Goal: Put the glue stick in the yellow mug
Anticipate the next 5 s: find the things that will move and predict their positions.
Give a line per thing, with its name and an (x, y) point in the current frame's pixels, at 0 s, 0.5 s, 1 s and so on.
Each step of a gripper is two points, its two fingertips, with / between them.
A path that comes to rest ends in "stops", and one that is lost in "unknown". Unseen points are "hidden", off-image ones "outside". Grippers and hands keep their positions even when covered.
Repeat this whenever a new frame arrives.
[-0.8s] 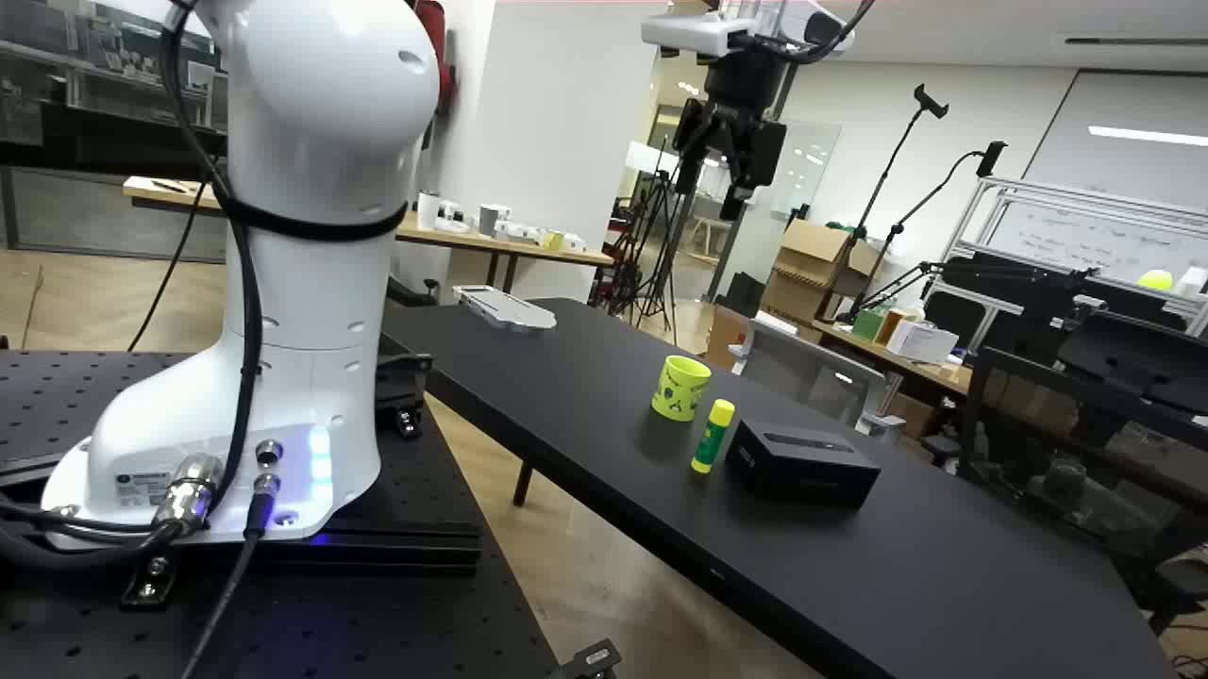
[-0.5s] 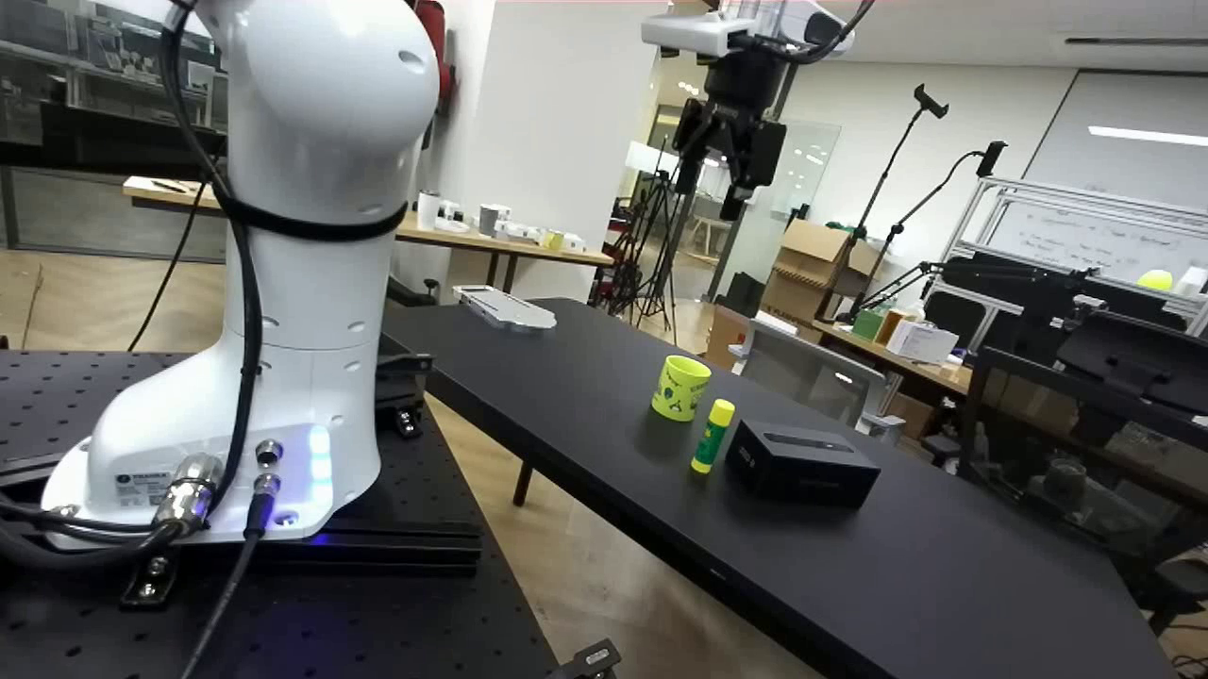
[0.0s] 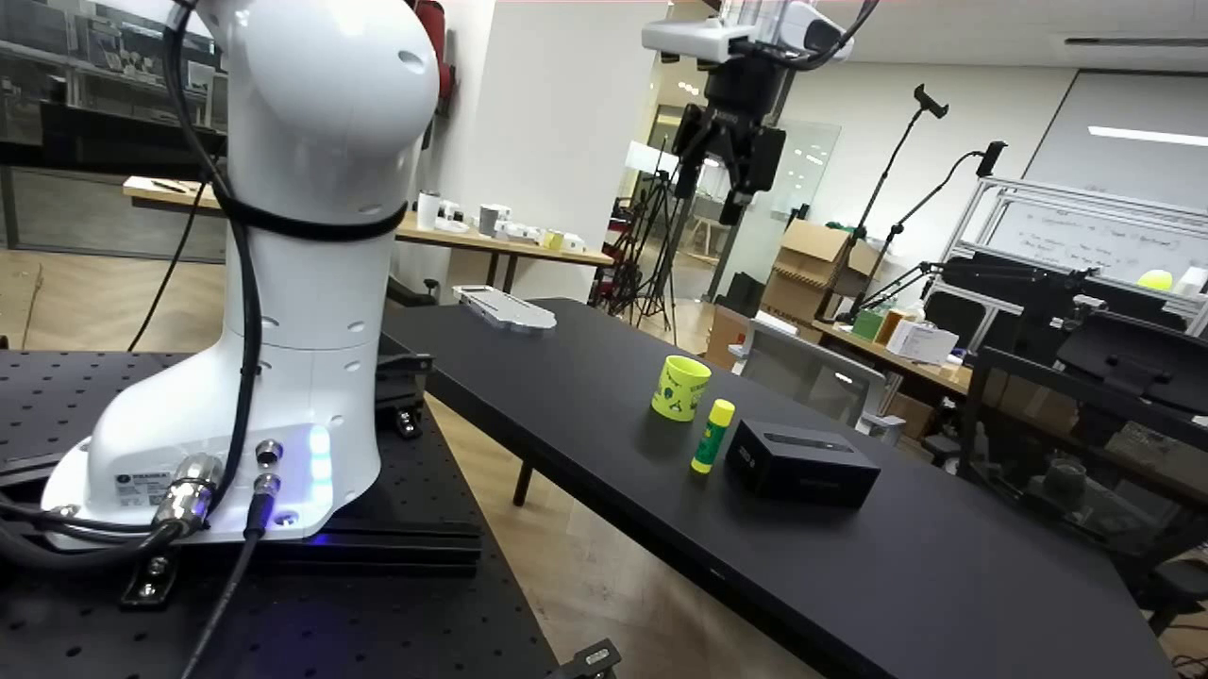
green and yellow glue stick: (712, 436) (712, 436) (712, 436) (712, 436) (712, 436) (719, 426) (733, 367) (707, 320) (693, 342) (680, 364) (675, 381)
gripper: (729, 222)/(686, 198) (745, 308)/(703, 282) (759, 376)/(718, 349) (743, 416)/(704, 387) (728, 435)/(702, 414) (728, 426)/(714, 415) (745, 363)/(732, 353) (714, 315)/(702, 305) (697, 336)/(685, 327) (689, 359)/(677, 349) (687, 372)/(667, 355)

